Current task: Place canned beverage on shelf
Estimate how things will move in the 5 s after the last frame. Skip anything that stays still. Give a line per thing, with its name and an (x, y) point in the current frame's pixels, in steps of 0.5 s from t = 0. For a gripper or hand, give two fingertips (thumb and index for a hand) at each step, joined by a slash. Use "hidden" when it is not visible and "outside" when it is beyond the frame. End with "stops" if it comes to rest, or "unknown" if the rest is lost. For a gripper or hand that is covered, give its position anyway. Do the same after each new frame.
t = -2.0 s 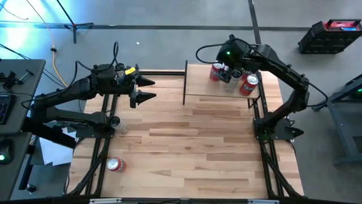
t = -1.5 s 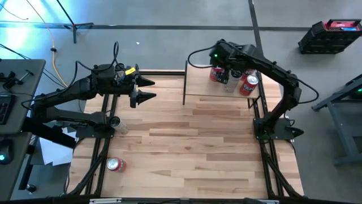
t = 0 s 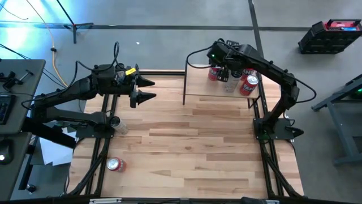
human hand: outside outside (240, 203)/(251, 198) outside outside outside outside outside outside outside (250, 201)/(261, 196)
robot's right gripper: (221, 68)/(226, 53) (210, 64)/(216, 50) (212, 66)/(218, 52) (212, 67)/(218, 54) (217, 62)/(225, 47) (219, 61)/(227, 47) (219, 63)/(225, 49) (219, 63)/(225, 50) (217, 65)/(223, 51) (218, 60)/(225, 46) (216, 60)/(224, 46)

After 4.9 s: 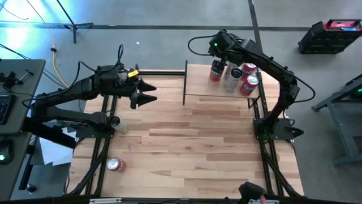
human hand: (251, 201)/(262, 196) (248, 201)/(259, 194) (244, 203)/(256, 198) (238, 202)/(249, 194) (242, 201)/(252, 193) (243, 201)/(253, 193) outside outside (253, 202)/(264, 198) outside outside
robot's right gripper: (217, 60)/(224, 47) (215, 60)/(222, 46) (212, 63)/(218, 49) (207, 61)/(213, 48) (210, 61)/(217, 48) (211, 58)/(218, 45) (219, 63)/(226, 50) (218, 64)/(225, 51) (218, 65)/(225, 52) (218, 64)/(225, 51) (217, 62)/(224, 48)

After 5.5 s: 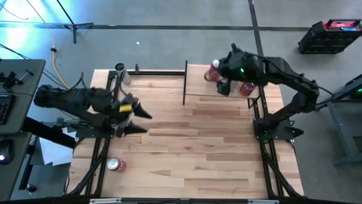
robot's left gripper: (152, 119)/(148, 132) (136, 168)/(132, 182) (117, 188)/(112, 203) (106, 166)/(114, 178) (110, 158)/(120, 168) (108, 158)/(118, 169) (110, 158)/(118, 169) (109, 156)/(118, 167) (110, 157)/(119, 167) (110, 161)/(119, 171) (109, 165)/(121, 171)
robot's right gripper: (212, 77)/(219, 61) (211, 107)/(216, 89) (207, 130)/(212, 112) (206, 143)/(212, 125) (205, 156)/(210, 138) (206, 166)/(210, 148) (207, 168)/(211, 150) stops

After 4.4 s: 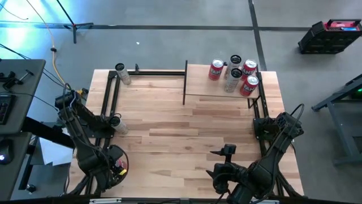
red soda can: (117, 165) (117, 165) (117, 165) (117, 165) hidden hidden (164, 147) (174, 146) (174, 150) stops
robot's left gripper: (109, 160)/(119, 169) (109, 164)/(121, 171) (109, 163)/(122, 168) (110, 164)/(122, 169) (112, 164)/(122, 169) (133, 150)/(141, 158) (157, 139)/(163, 148) (167, 138)/(171, 148) (169, 142)/(171, 153) (168, 143)/(170, 156) (164, 143)/(166, 157)
robot's right gripper: (207, 169)/(211, 152) (207, 169)/(211, 152) (207, 169)/(211, 152) (207, 170)/(211, 152) (208, 171)/(211, 153) (210, 171)/(212, 153) (211, 168)/(214, 151) (214, 172)/(217, 154) (214, 173)/(217, 155) (214, 173)/(217, 155) (211, 172)/(214, 154)

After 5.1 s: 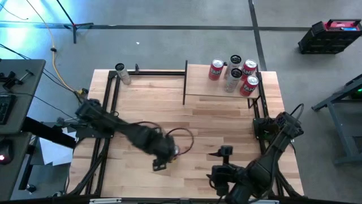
red soda can: (174, 151) (174, 151) (174, 151) (174, 151) (174, 151) (174, 151) (180, 138) (191, 117) (203, 96) (208, 90) (214, 84)
robot's left gripper: (161, 144)/(163, 158) (142, 138)/(146, 152) (145, 133)/(149, 147) (146, 125)/(152, 137) (150, 129)/(156, 141) (150, 127)/(157, 139) (150, 127)/(157, 139) (150, 127)/(157, 139) (150, 125)/(158, 136) (152, 119)/(160, 129) (152, 116)/(161, 126)
robot's right gripper: (208, 173)/(210, 154) (182, 174)/(179, 154) (171, 159)/(167, 142) (173, 156)/(169, 140) (174, 158)/(170, 142) (176, 158)/(170, 144) (175, 155)/(172, 144) (184, 142)/(180, 129) (206, 103)/(207, 90) (211, 93)/(212, 81) (214, 89)/(215, 77)

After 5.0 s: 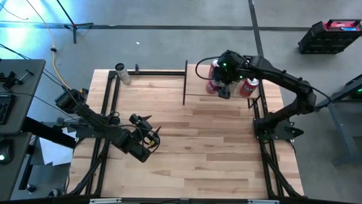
robot's left gripper: (152, 116)/(161, 126) (152, 116)/(161, 126) (152, 117)/(161, 127) (148, 113)/(156, 124) (147, 111)/(154, 123) (146, 109)/(154, 121) (146, 108)/(154, 120) (146, 109)/(154, 121) (147, 111)/(154, 123) (150, 115)/(156, 127) (150, 115)/(156, 127)
robot's right gripper: (214, 89)/(215, 77) (215, 88)/(217, 77) (215, 89)/(216, 77) (213, 90)/(215, 78) (214, 88)/(216, 76) (214, 87)/(217, 73) (212, 84)/(215, 69) (215, 84)/(218, 69) (219, 85)/(223, 69) (218, 85)/(220, 69) (218, 82)/(221, 66)

